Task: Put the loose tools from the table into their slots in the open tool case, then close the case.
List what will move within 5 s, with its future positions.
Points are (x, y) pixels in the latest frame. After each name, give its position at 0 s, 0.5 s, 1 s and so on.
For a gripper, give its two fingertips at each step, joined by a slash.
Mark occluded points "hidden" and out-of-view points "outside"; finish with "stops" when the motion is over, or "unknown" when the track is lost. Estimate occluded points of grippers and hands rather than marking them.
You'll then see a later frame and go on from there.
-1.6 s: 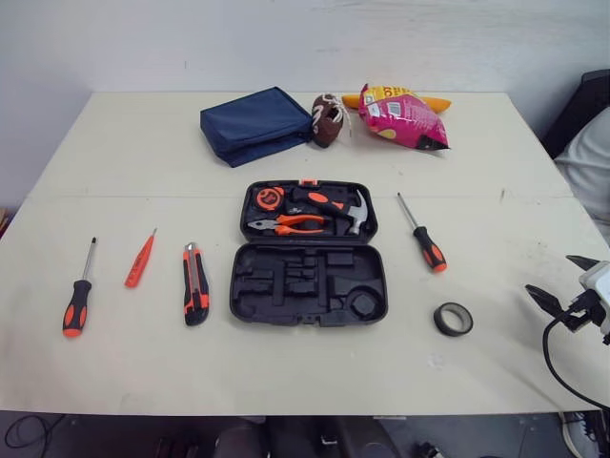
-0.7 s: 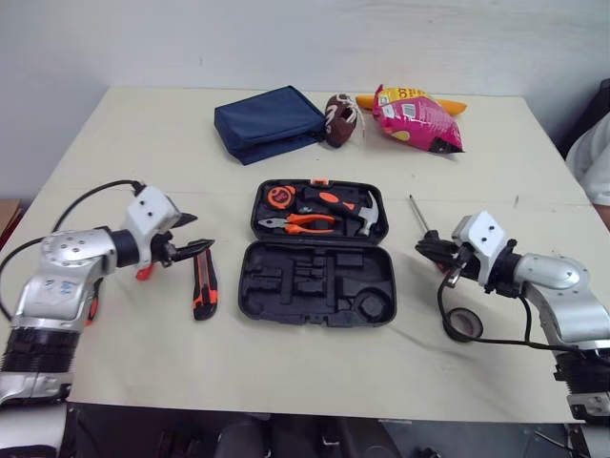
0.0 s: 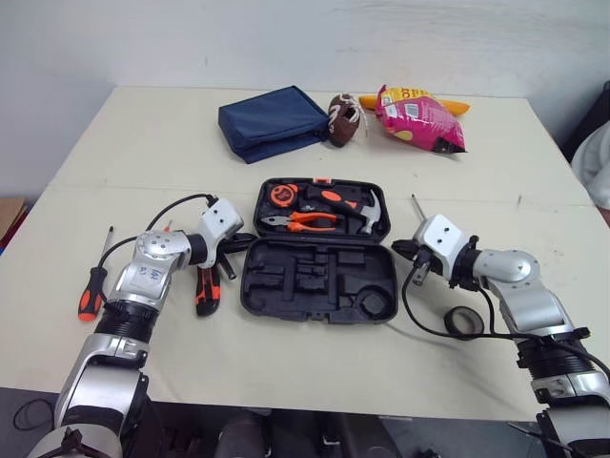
black plastic tool case: (320, 253) (322, 267) (324, 281) (326, 288) (327, 289) (323, 289) (321, 289) (324, 289) stops
black and orange screwdriver: (95, 281) (94, 282) (94, 283) (95, 283) (96, 282) (90, 288) (89, 288) (93, 284) (95, 283) (108, 270) (213, 236)
left gripper: (257, 237)/(257, 240) (259, 250)/(258, 255) (260, 264)/(259, 269) (197, 259)/(203, 269) outside outside outside (77, 293)/(113, 294) (77, 303)/(111, 307) (90, 290)/(109, 296) (182, 245)/(190, 261)
right gripper: (393, 242)/(391, 246) (390, 255)/(389, 260) (387, 269)/(387, 274) (437, 272)/(436, 278) (552, 278)/(527, 298) (598, 268)/(558, 297) (513, 254)/(486, 298) (405, 250)/(398, 313) (399, 249)/(396, 314) (402, 248)/(401, 314) (416, 249)/(416, 311)

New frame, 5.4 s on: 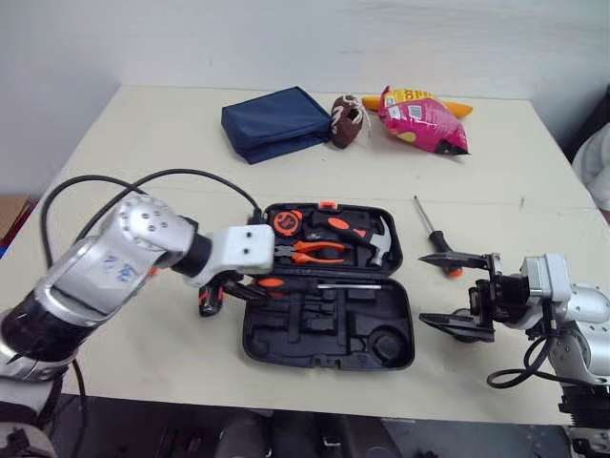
left gripper: (271, 284)/(273, 297) (274, 277)/(274, 289) (277, 275)/(278, 288) (290, 265)/(289, 275) (304, 253)/(303, 260) (314, 256)/(313, 262) (321, 270)/(319, 275) (300, 255)/(302, 266) (272, 233)/(278, 252) (101, 237)/(135, 262) (74, 228)/(114, 255)
right gripper: (417, 259)/(418, 317) (415, 262)/(415, 321) (411, 258)/(408, 318) (410, 258)/(406, 317) (409, 258)/(405, 317) (410, 260)/(405, 316) (413, 261)/(407, 316) (455, 258)/(439, 306) (506, 253)/(479, 293) (591, 318)/(566, 340) (593, 310)/(546, 327)

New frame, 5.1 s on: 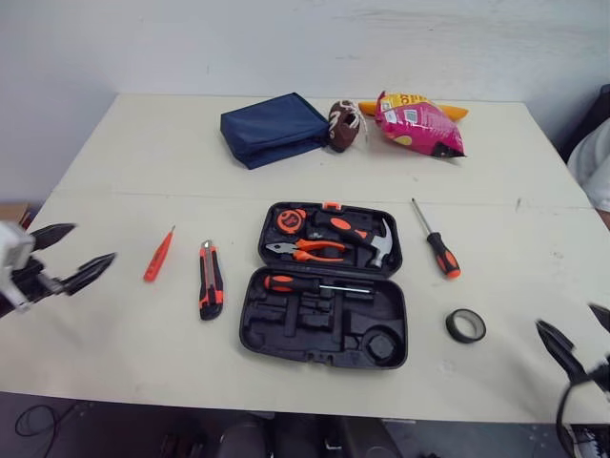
black and orange screwdriver: (437, 245) (440, 245) (442, 242) (439, 227) (404, 196) (345, 279) (345, 295) (346, 300) stops
left gripper: (77, 225)/(117, 253) (227, 234)/(244, 283) (243, 244)/(259, 297) (254, 249)/(269, 306) (237, 248)/(253, 307) (198, 286)/(213, 341) (198, 291)/(213, 346) (198, 288)/(213, 343) (198, 287)/(213, 342) (199, 285)/(216, 339) (202, 280)/(220, 334)
right gripper: (589, 304)/(536, 321) (472, 260)/(437, 277) (465, 254)/(441, 266) (455, 237)/(441, 246) (425, 201)/(413, 219) (367, 269)/(368, 295) (367, 286)/(367, 306) (367, 291)/(366, 309) (367, 292)/(371, 317) (345, 288)/(348, 305) (328, 292)/(327, 300)

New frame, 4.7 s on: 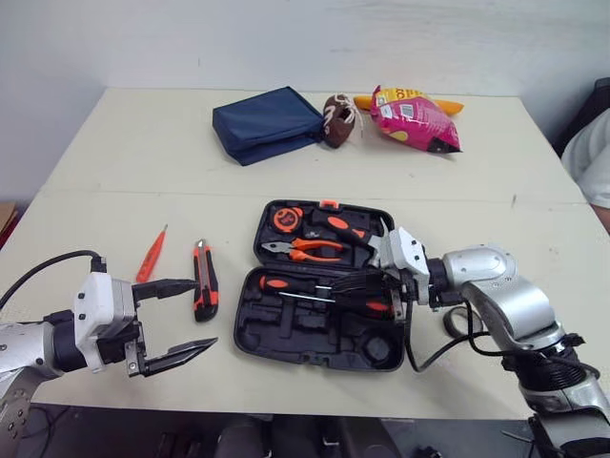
black plastic tool case: (321, 288) (320, 288) (319, 289) (321, 290) (318, 289) (322, 290) (326, 290) stops
black and orange screwdriver: (348, 303) (346, 303) (344, 304) (348, 307) (345, 306) (348, 307) (353, 307) stops
orange voltage tester pen: (151, 257) (150, 258) (152, 259) (152, 259) (150, 260) (152, 259) (160, 255) (166, 250) (177, 238) (238, 258) (297, 310)
orange and black utility knife: (205, 281) (204, 281) (205, 282) (206, 282) (203, 283) (205, 283) (211, 280) (218, 277) (220, 277) (216, 278) (214, 279)
left gripper: (200, 283)/(218, 338) (204, 278)/(221, 332) (204, 280)/(221, 333) (69, 274)/(108, 306) outside (75, 274)/(119, 287) (114, 268)/(149, 274) (152, 260)/(176, 260) (167, 244)/(179, 249) (224, 257)/(229, 268) (277, 305)/(278, 316)
right gripper: (330, 284)/(329, 293) (327, 297)/(326, 305) (325, 300)/(324, 307) (446, 245)/(436, 278) (608, 286)/(570, 306) (478, 235)/(454, 278) (432, 233)/(416, 287) (412, 243)/(401, 301) (413, 247)/(402, 303) (416, 252)/(406, 309) (416, 260)/(409, 316)

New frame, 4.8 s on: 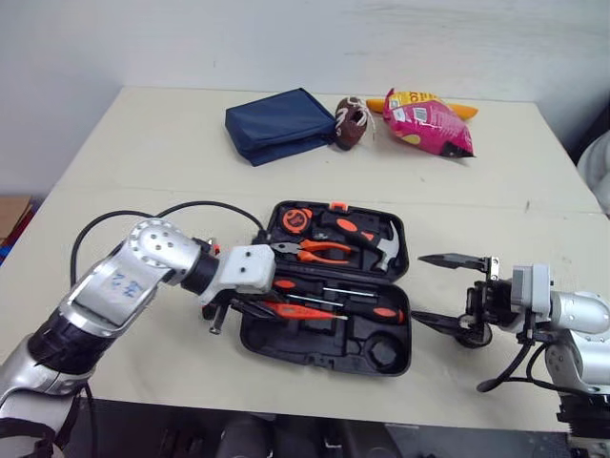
left gripper: (276, 306)/(278, 318) (277, 303)/(278, 315) (276, 300)/(277, 311) (275, 300)/(275, 311) (276, 301)/(274, 323) (286, 287)/(281, 305) (299, 294)/(296, 301) (301, 305)/(298, 311) (299, 304)/(296, 310) (222, 285)/(232, 303) (92, 253)/(129, 283)
right gripper: (417, 258)/(410, 314) (414, 265)/(407, 320) (413, 273)/(407, 329) (418, 283)/(413, 338) (419, 285)/(415, 340) (418, 283)/(413, 339) (411, 273)/(403, 329) (405, 262)/(395, 318) (407, 261)/(396, 315) (460, 272)/(442, 321) (523, 274)/(495, 315)

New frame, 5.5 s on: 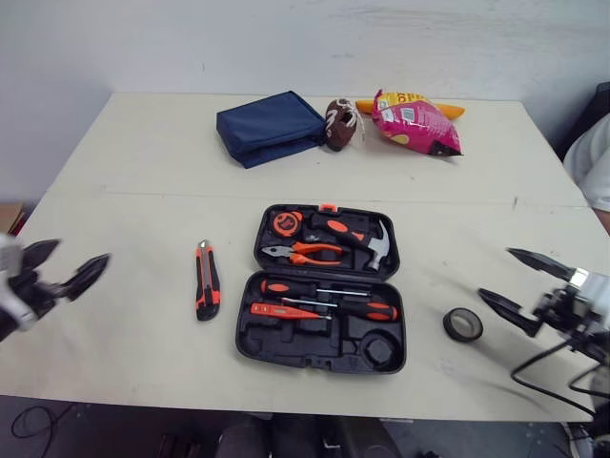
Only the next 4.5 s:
black plastic tool case: (323, 291) (328, 291) (328, 291) (330, 291) (330, 291) stops
orange and black utility knife: (207, 281) (212, 279) (212, 278) (213, 277) (216, 284) (273, 322) (307, 345) stops
left gripper: (61, 240)/(111, 254) (191, 268)/(231, 266) (194, 284)/(232, 281) (200, 281)/(234, 277) (204, 289)/(226, 289) (252, 316)/(264, 335) (284, 332)/(289, 361) (292, 334)/(294, 358) (310, 320)/(304, 360) (324, 308)/(313, 358)
right gripper: (506, 249)/(478, 290) (432, 253)/(418, 306) (422, 243)/(407, 298) (403, 221)/(386, 279) (394, 210)/(377, 269) (401, 249)/(392, 311) (412, 273)/(406, 335) (429, 275)/(420, 334) (435, 279)/(425, 336) (435, 283)/(424, 340)

